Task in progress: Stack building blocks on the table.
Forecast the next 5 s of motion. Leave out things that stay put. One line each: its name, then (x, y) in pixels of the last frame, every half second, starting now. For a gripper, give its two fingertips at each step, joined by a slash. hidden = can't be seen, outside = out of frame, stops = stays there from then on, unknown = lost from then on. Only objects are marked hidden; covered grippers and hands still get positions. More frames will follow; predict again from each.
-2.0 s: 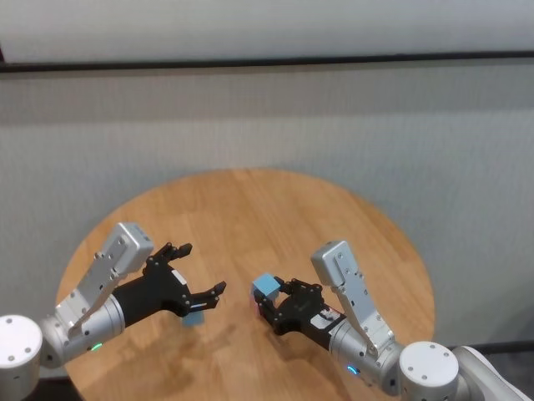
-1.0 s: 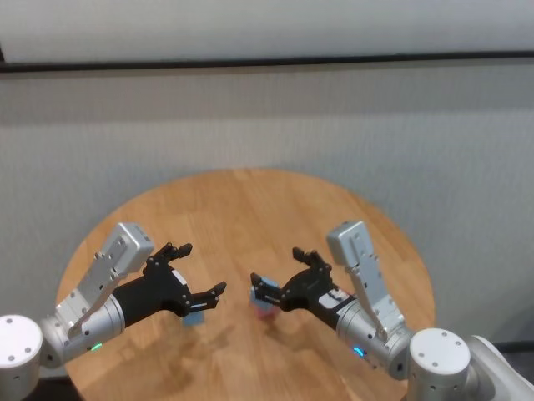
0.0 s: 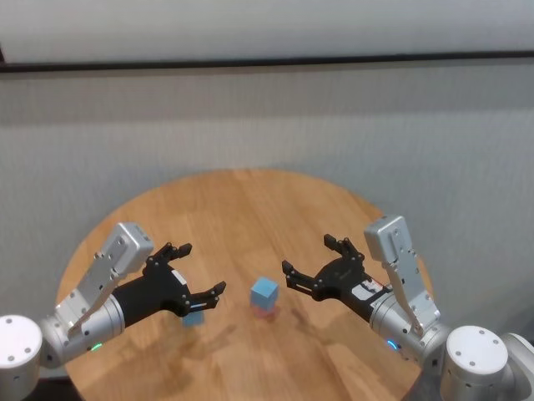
robot's left gripper: (192, 241)/(224, 277) (192, 241)/(224, 277) (192, 241)/(224, 277) (184, 244)/(217, 280) (162, 259)/(195, 293) (162, 273)/(195, 305) (167, 280)/(199, 311) (171, 283)/(201, 315) (173, 282)/(203, 315) (177, 284)/(206, 317) (180, 285)/(209, 317)

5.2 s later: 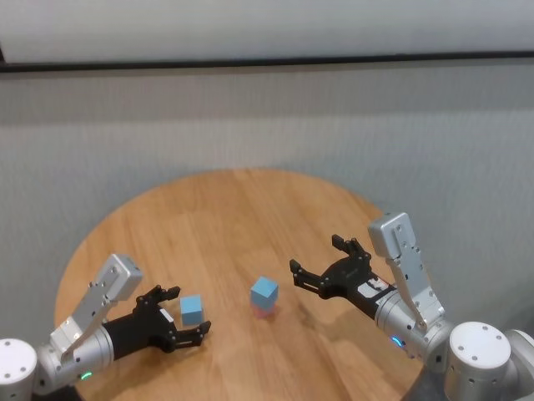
light blue cube: (192, 310) (192, 310) (192, 309) (193, 307) (192, 304) (194, 293) (206, 281) (222, 276) (239, 271) (250, 274) (264, 272)
robot's left gripper: (180, 285)/(209, 317) (182, 286)/(210, 317) (183, 287)/(208, 313) (186, 292)/(202, 308) (186, 291)/(198, 303) (187, 276)/(199, 289) (203, 267)/(215, 281) (219, 261)/(231, 277) (234, 257)/(245, 273) (248, 257)/(259, 273) (261, 256)/(271, 273)

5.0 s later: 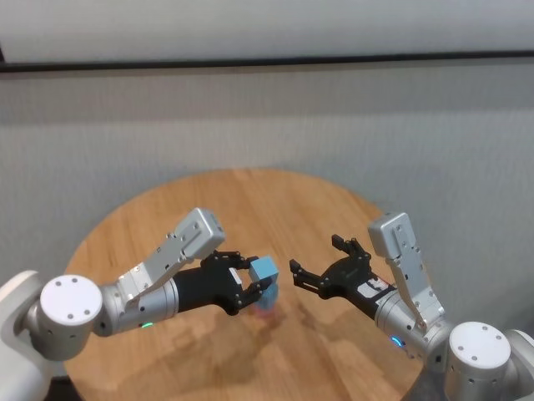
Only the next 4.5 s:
light blue cube: (264, 272) (270, 274) (272, 278) (272, 279) (271, 280) stops
robot's left gripper: (261, 256)/(271, 273) (267, 258)/(277, 275) (270, 262)/(280, 279) (270, 263)/(280, 280) (269, 263)/(279, 280) (268, 263)/(278, 280) (264, 257)/(278, 280) (253, 240)/(276, 275) (228, 218)/(257, 256) (207, 208)/(238, 244)

